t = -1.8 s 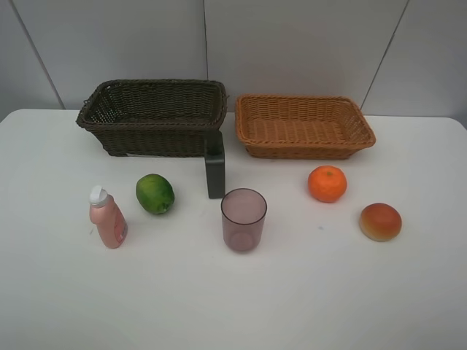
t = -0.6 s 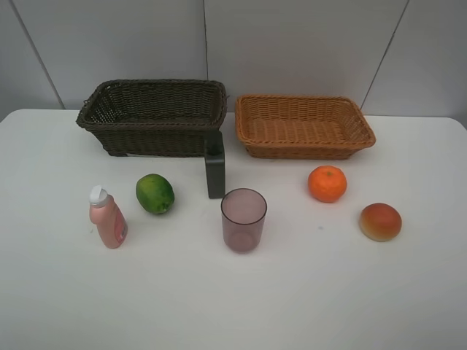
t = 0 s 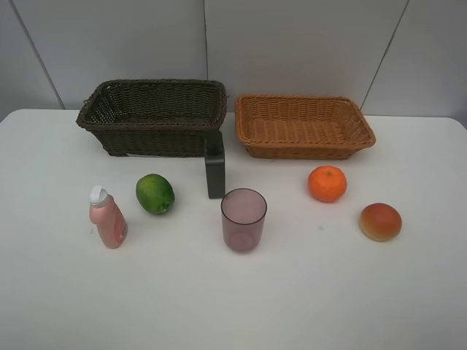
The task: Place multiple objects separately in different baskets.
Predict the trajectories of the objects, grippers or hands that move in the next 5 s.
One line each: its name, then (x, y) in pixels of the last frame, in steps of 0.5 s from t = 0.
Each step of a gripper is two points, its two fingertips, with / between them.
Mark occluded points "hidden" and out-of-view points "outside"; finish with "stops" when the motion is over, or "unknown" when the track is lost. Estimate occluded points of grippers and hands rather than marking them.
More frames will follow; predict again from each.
gripper: outside outside outside outside outside outside (374, 212)/(424, 209) (368, 215)/(417, 210) (362, 218)/(410, 211) (359, 227)/(406, 220) (357, 235)/(403, 227)

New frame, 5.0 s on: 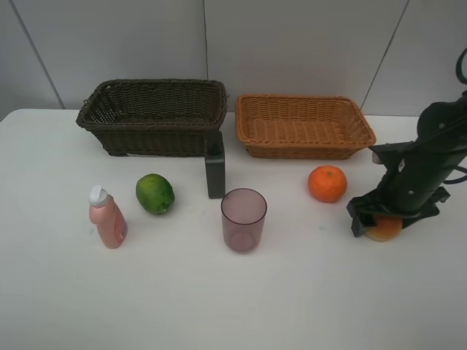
red-yellow peach: (382, 222) (382, 222) (382, 222) (389, 213) (385, 162) (368, 143) (350, 124) (333, 111) (329, 120) (326, 127) (325, 128)
gripper: (357, 236)/(403, 227) (360, 234)/(402, 226) (363, 233)/(401, 225) (370, 223)/(410, 215) (366, 171)/(406, 164) (349, 152)/(387, 145) (333, 132)/(368, 126) (318, 120)/(349, 113) (315, 127)/(345, 119) (313, 129)/(345, 121) (319, 117)/(356, 107)

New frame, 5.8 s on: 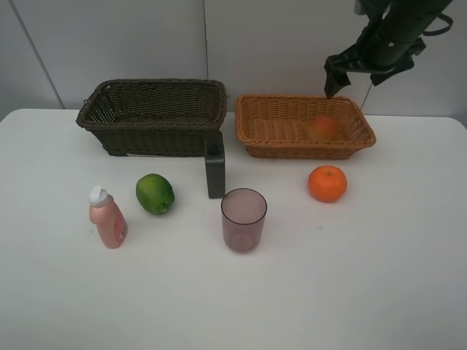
orange: (327, 184) (327, 184) (327, 184) (327, 184) (327, 184) (327, 184) (327, 184) (327, 184) (326, 185) (327, 182) (332, 172)
gripper: (328, 97)/(375, 85) (345, 131)/(393, 120) (338, 156)/(386, 151) (322, 166)/(368, 163) (311, 175)/(356, 172) (307, 180)/(351, 175) (304, 190)/(348, 183) (302, 197)/(346, 189) (305, 198)/(344, 190) (306, 196)/(345, 187) (310, 185)/(350, 177)

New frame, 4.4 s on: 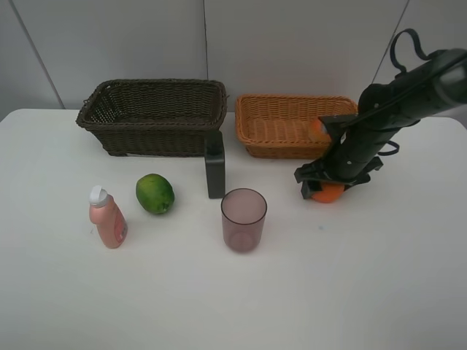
orange: (326, 185) (331, 175) (336, 165) (335, 121) (325, 91) (311, 93) (292, 101) (269, 110) (271, 110) (278, 110) (281, 110)
gripper: (305, 198)/(344, 190) (309, 188)/(349, 180) (312, 178)/(354, 170) (311, 132)/(353, 124) (305, 104)/(343, 94) (292, 106)/(329, 96) (286, 111)/(323, 100) (284, 115)/(322, 103) (285, 120)/(324, 106) (287, 108)/(328, 95) (261, 108)/(307, 96)

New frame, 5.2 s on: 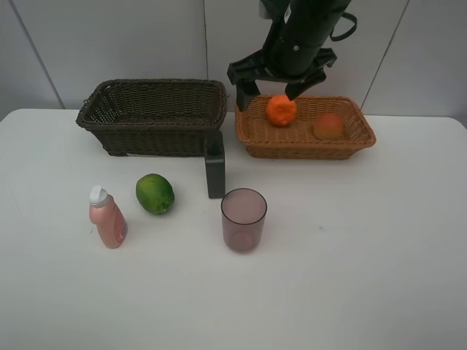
gripper: (242, 111)/(290, 99) (184, 106)/(238, 101) (175, 128)/(231, 123) (182, 140)/(238, 134) (182, 155)/(235, 147) (183, 165)/(233, 157) (184, 169)/(233, 160) (184, 169)/(233, 160) (184, 169)/(233, 160) (189, 168)/(228, 161) (194, 167)/(223, 162)

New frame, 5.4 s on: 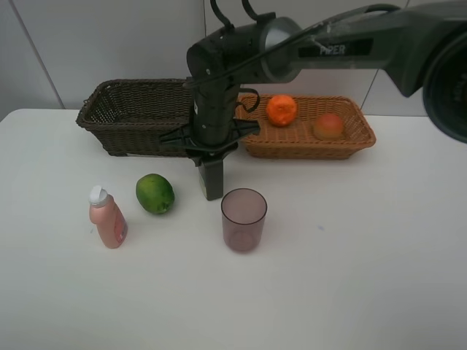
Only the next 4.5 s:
black bottle with green label: (211, 169) (217, 158) (215, 126) (200, 89) (185, 71) (192, 75) (197, 93) (194, 101) (186, 104) (185, 104)
gripper: (198, 166)/(218, 163) (203, 153)/(224, 148) (201, 118)/(223, 112) (186, 79)/(209, 73) (173, 65)/(195, 60) (180, 76)/(201, 71) (186, 95)/(206, 89) (184, 102)/(209, 95) (173, 102)/(216, 92) (177, 98)/(221, 87)

